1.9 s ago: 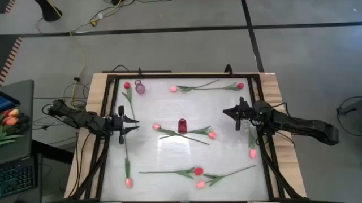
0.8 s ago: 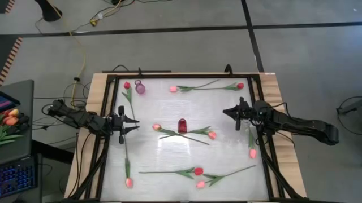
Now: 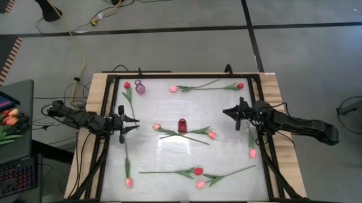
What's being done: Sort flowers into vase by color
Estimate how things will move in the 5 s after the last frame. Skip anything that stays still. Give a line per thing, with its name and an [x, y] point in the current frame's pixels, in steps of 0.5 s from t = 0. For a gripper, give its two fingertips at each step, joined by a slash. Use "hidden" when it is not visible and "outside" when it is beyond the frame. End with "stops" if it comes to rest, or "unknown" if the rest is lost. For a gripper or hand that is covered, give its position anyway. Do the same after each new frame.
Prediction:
red tulip: [225, 87] [225, 87] [225, 87] [225, 87] [225, 87] [225, 87] [225, 87] [225, 87] [225, 86] [219, 87] [201, 87]
robot's left gripper: [140, 122]/[140, 126] [140, 122]/[140, 126] [139, 117]/[140, 120] [139, 114]/[139, 117] [145, 111]/[146, 114] [147, 109]/[148, 113] [147, 109]/[148, 112] [147, 109]/[148, 112] [147, 110]/[148, 114] [147, 108]/[147, 112] [152, 99]/[152, 101]
robot's right gripper: [223, 112]/[223, 111] [223, 112]/[223, 111] [223, 110]/[223, 109] [223, 107]/[224, 106] [221, 98]/[222, 96] [216, 90]/[218, 86] [218, 90]/[219, 85] [221, 92]/[221, 87] [221, 89]/[221, 89] [217, 91]/[217, 91] [198, 89]/[198, 89]

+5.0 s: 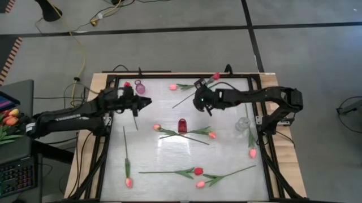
red tulip: [201, 87] [189, 89] [187, 90] [184, 91] [183, 93] [183, 90] [172, 72] [148, 54] [139, 55] [133, 56] [133, 60]
robot's left gripper: [152, 99]/[152, 101] [171, 99]/[172, 100] [179, 101]/[179, 103] [179, 101]/[179, 102] [179, 102]/[179, 102] [179, 100]/[179, 100] [170, 79]/[170, 79] [144, 62]/[144, 62] [135, 61]/[135, 61] [137, 62]/[137, 62] [133, 66]/[133, 66]
robot's right gripper: [198, 89]/[198, 89] [186, 91]/[186, 90] [184, 92]/[184, 92] [182, 93]/[182, 93] [180, 97]/[180, 97] [180, 102]/[178, 98] [184, 100]/[183, 93] [193, 98]/[193, 92] stops

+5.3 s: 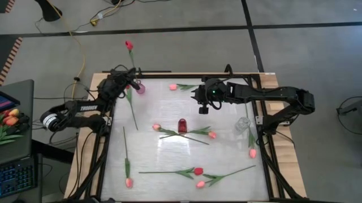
red tulip: [133, 61] [135, 63] [139, 67] stops
red tulip: [130, 101] [130, 101] [130, 101] [130, 101] [130, 101] [130, 101] [130, 101] [130, 101] [130, 97] [128, 88] [126, 78]
robot's left gripper: [136, 68]/[136, 68] [137, 69]/[137, 69] [138, 72]/[140, 73] [136, 75]/[139, 77] [136, 92]/[138, 93] [129, 101]/[132, 102] [129, 107]/[133, 108] [130, 108]/[134, 108] [131, 108]/[131, 108] [130, 103]/[130, 103] [126, 90]/[126, 90]
robot's right gripper: [191, 97]/[191, 92] [191, 97]/[191, 92] [191, 97]/[191, 92] [191, 97]/[191, 92] [191, 97]/[191, 92] [191, 97]/[192, 93] [194, 100]/[194, 95] [198, 102]/[198, 98] stops

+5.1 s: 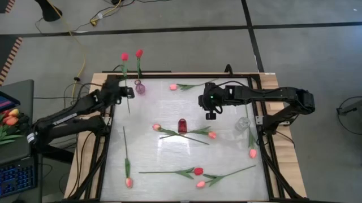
red tulip: [126, 76] [124, 62] [121, 54] [121, 53] [122, 54] [123, 55] [125, 55] [127, 56] [132, 59] [137, 62] [139, 64]
robot's left gripper: [127, 87]/[127, 87] [128, 73]/[128, 73] [126, 67]/[126, 67] [125, 64]/[125, 64] [125, 66]/[125, 66] [130, 65]/[130, 65] [128, 64]/[128, 64] [132, 65]/[132, 65] [135, 67]/[135, 67] [137, 70]/[137, 70] [136, 72]/[139, 73]

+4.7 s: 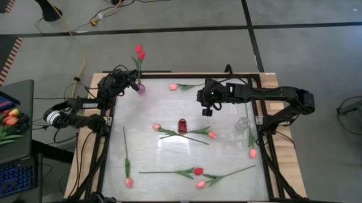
robot's left gripper: [137, 70]/[138, 71] [135, 72]/[137, 73] [136, 81]/[138, 83] [150, 102]/[151, 106] [153, 116]/[152, 120] [151, 134]/[149, 139] [161, 153]/[160, 158] [173, 170]/[172, 175] stops
robot's right gripper: [196, 100]/[197, 96] [196, 100]/[197, 96] [196, 100]/[197, 96] [195, 103]/[196, 98] [206, 124]/[207, 120] [209, 142]/[209, 138] [210, 147]/[211, 142] [215, 157]/[215, 152] [217, 159]/[216, 153] [216, 158]/[215, 152] [215, 156]/[214, 151]

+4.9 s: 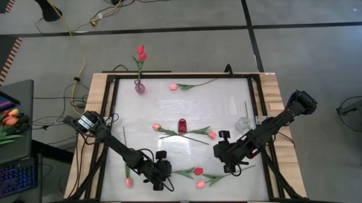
red tulip: [179, 172] [179, 172] [179, 173] [176, 156] [173, 138] [167, 118] [168, 114] [179, 109] [181, 106] [183, 102] [183, 101]
robot's left gripper: [171, 170]/[171, 175] [170, 169]/[169, 174] [168, 174]/[168, 174] [173, 165]/[173, 165] [171, 147]/[171, 147] [162, 126]/[162, 126] [163, 119]/[163, 119] [173, 114]/[173, 114] [178, 108]/[178, 108] [178, 106]/[178, 106] [178, 105]/[178, 105]
robot's right gripper: [215, 157]/[215, 151] [215, 156]/[214, 151] [214, 156]/[214, 151] [215, 156]/[214, 151] [212, 152]/[211, 146] [187, 141]/[186, 135] [179, 122]/[177, 116] [178, 113]/[177, 102] [180, 113]/[178, 102] [179, 109]/[178, 103] [179, 107]/[178, 103]

